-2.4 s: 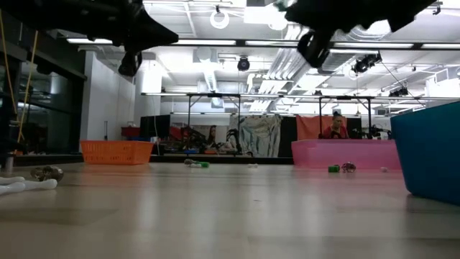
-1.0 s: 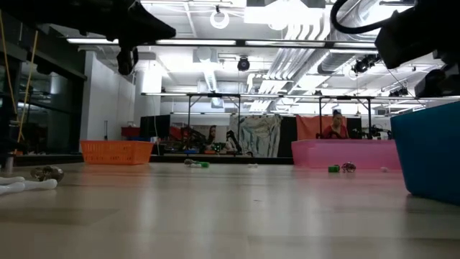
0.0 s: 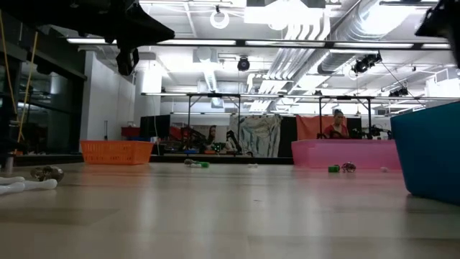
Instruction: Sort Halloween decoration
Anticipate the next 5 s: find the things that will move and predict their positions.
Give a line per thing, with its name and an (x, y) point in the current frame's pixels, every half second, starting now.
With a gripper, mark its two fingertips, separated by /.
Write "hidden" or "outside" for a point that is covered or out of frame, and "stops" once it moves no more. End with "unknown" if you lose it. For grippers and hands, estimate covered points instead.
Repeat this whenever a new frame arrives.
robot's left gripper: (174, 36)/(174, 35) (174, 36)/(174, 36) (175, 36)/(175, 36) (178, 22)/(178, 22) (179, 20)/(179, 20) (179, 20)/(179, 20) (170, 13)/(166, 2) outside (17, 132)/outside outside outside
robot's right gripper: outside (390, 79)/(389, 99) (273, 12)/(275, 34) (268, 10)/(268, 10) (268, 10)/(268, 11) (269, 15)/(269, 15) (273, 27)/(273, 27) (275, 33)/(275, 33) (275, 36)/(275, 36) (278, 42)/(278, 42) (278, 42)/(278, 42)

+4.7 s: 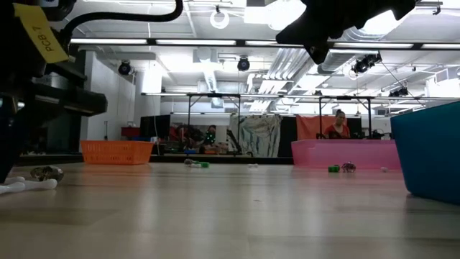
small green toy: hidden hidden hidden (212, 16) (222, 24) (240, 29) (242, 32) (239, 35) (270, 39) hidden hidden
robot's left gripper: outside outside (121, 20)/(121, 20) (209, 16)/(209, 16) (218, 27)/(218, 27) (240, 35)/(240, 35) (240, 33)/(240, 33) (239, 37)/(239, 37) (219, 54)/(220, 46) (178, 43)/(180, 31) (171, 48)/(174, 36)
robot's right gripper: (278, 42)/(278, 42) (278, 42)/(278, 42) (279, 41)/(279, 41) (271, 17)/(271, 17) (263, 1)/(263, 1) (243, 8)/(245, 25) (242, 24)/(243, 31) (238, 30)/(239, 34) (254, 29)/(254, 29) (351, 34)/(351, 34) outside

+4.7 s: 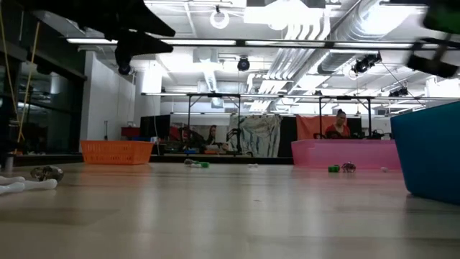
robot's left gripper: (173, 49)/(175, 36) (171, 49)/(174, 36) (171, 48)/(174, 36) (170, 33)/(171, 20) (182, 5)/outside (189, 9)/outside (190, 30)/(191, 17) (189, 39)/(190, 26) stops
robot's right gripper: (447, 25)/(447, 25) outside outside outside (271, 15)/(273, 33) (267, 11)/(266, 26) (296, 98)/(308, 108) (317, 155)/(334, 159) (323, 170)/(341, 172) (326, 171)/(340, 172) (328, 172)/(334, 171)

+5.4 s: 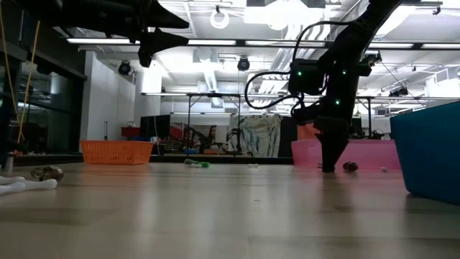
small green toy: (327, 168) (321, 158) (258, 50) (245, 22) (244, 16) hidden hidden hidden hidden hidden hidden
robot's left gripper: (189, 41)/(189, 27) (189, 40)/(189, 27) (195, 26)/(195, 13) (223, 20)/(224, 7) (223, 22)/(224, 10) (222, 25)/(223, 13) (222, 26)/(223, 15) (221, 28)/(223, 16) (221, 29)/(223, 18) (221, 28)/(222, 17) (213, 10)/outside
robot's right gripper: (324, 171)/(326, 170) (319, 160)/(319, 160) (248, 45)/(248, 46) (243, 21)/(243, 21) (243, 21)/(243, 21) outside outside outside outside outside (282, 39)/(281, 53)

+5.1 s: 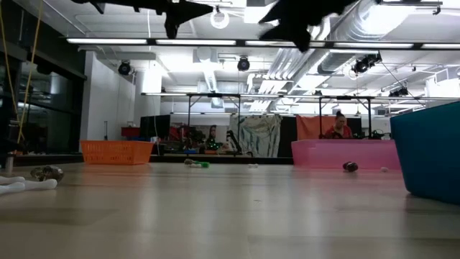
small green toy: (203, 165) (203, 165) (203, 165) (203, 165) (203, 165) (203, 165) (203, 165) (213, 135) (210, 58) (201, 19) (196, 16)
robot's left gripper: (213, 8)/outside (212, 6)/(212, 5) (211, 12)/(211, 12) (211, 39)/(211, 39) (209, 138)/(209, 138) (205, 158)/(207, 156) (202, 167)/(205, 167) (212, 147)/(212, 147) (219, 42)/(219, 42) (194, 17)/(194, 17) (195, 13)/(195, 13)
robot's right gripper: (260, 25)/(261, 39) outside outside outside outside outside outside outside outside outside outside/(242, 0)

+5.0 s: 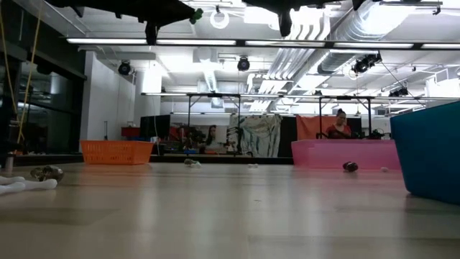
small green toy: (196, 16) (210, 15) (215, 16) (215, 17) (287, 44) hidden hidden hidden hidden hidden hidden
robot's left gripper: (195, 13)/(195, 13) (214, 12)/(214, 12) (216, 12)/(216, 12) (214, 16)/(214, 13) (176, 34)/(178, 26) (181, 40)/(184, 31) (181, 41)/(184, 32) (181, 41)/(184, 32) (180, 41)/(184, 32) (193, 2)/outside outside
robot's right gripper: outside/(242, 0) (215, 5)/(220, 19) (215, 9)/(220, 22) (219, 16)/(219, 16) (288, 42)/(288, 42) outside outside outside outside (283, 37)/(285, 53) outside

